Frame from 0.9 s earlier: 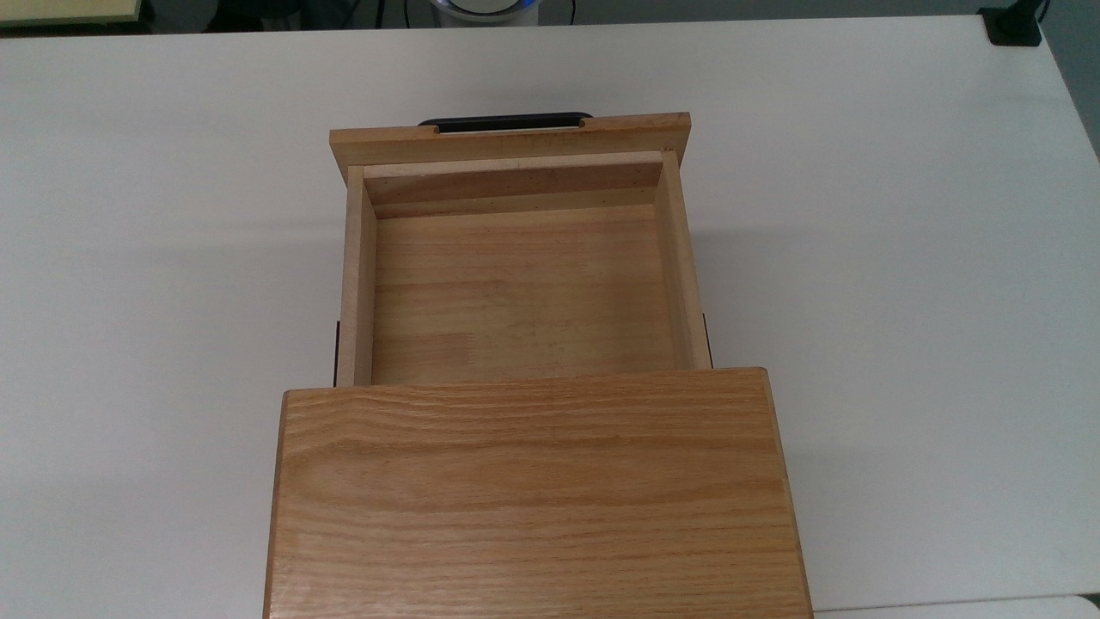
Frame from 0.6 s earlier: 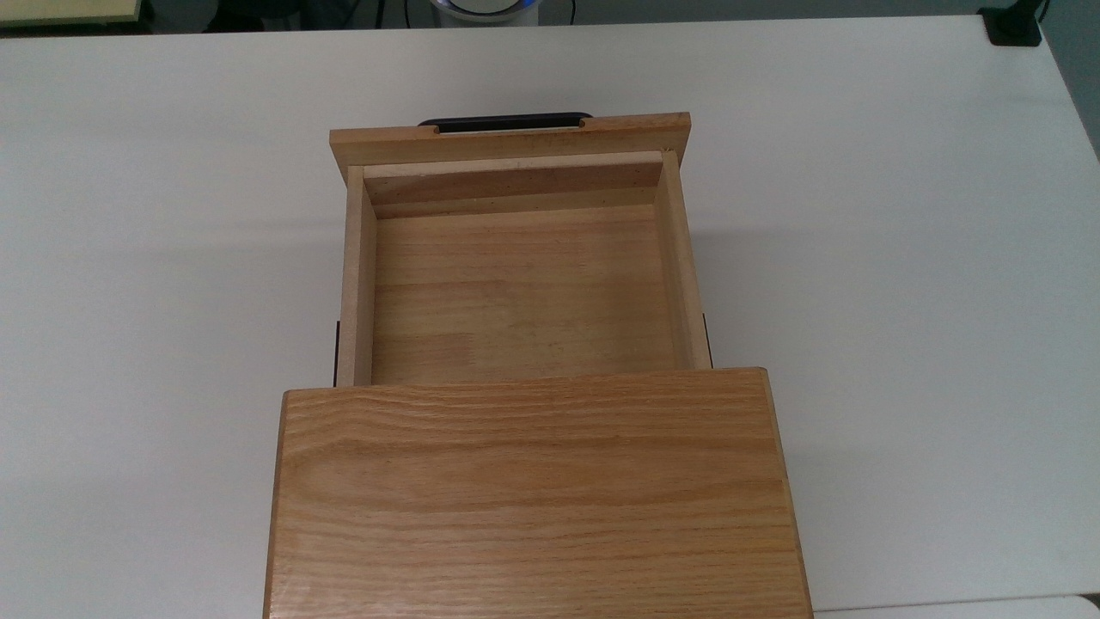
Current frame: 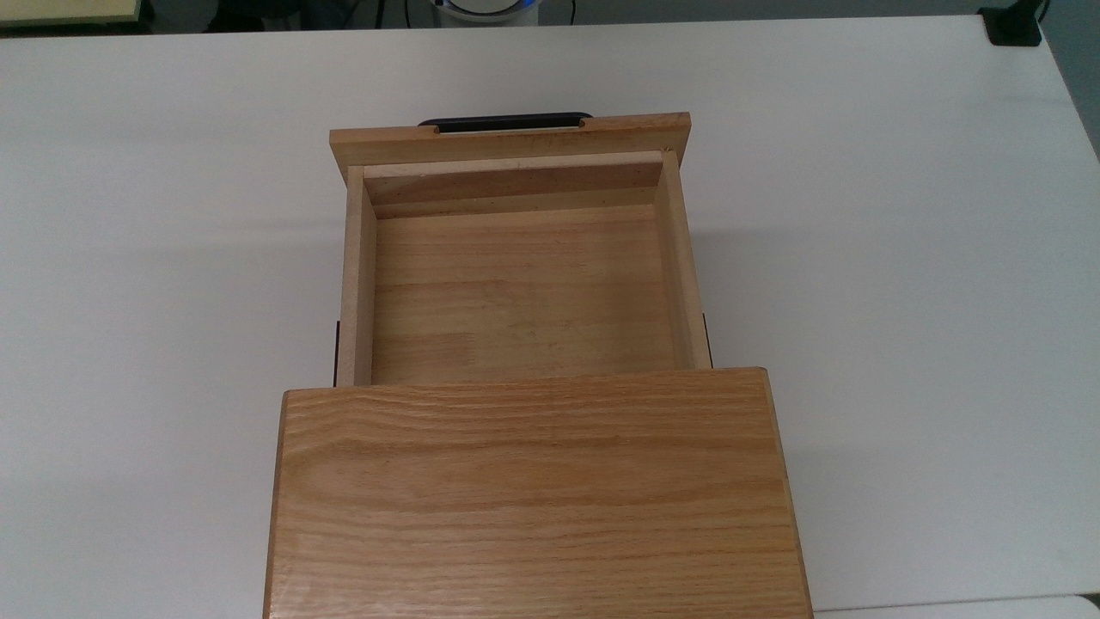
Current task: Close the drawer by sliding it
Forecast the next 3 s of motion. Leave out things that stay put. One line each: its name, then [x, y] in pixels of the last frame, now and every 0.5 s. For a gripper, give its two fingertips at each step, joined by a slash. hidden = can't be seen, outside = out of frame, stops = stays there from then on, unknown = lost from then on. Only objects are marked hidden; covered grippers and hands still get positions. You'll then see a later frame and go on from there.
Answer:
wooden drawer with black handle: [521, 272] [521, 272] [521, 282] [528, 391] [533, 499] [534, 548] [534, 548]
black robot gripper: [435, 3]/[442, 3] [432, 41]/[440, 41] [499, 131]/[508, 131] [518, 226]/[526, 226] [520, 321]/[529, 321] [521, 368]/[531, 368] [476, 275]/[488, 277]

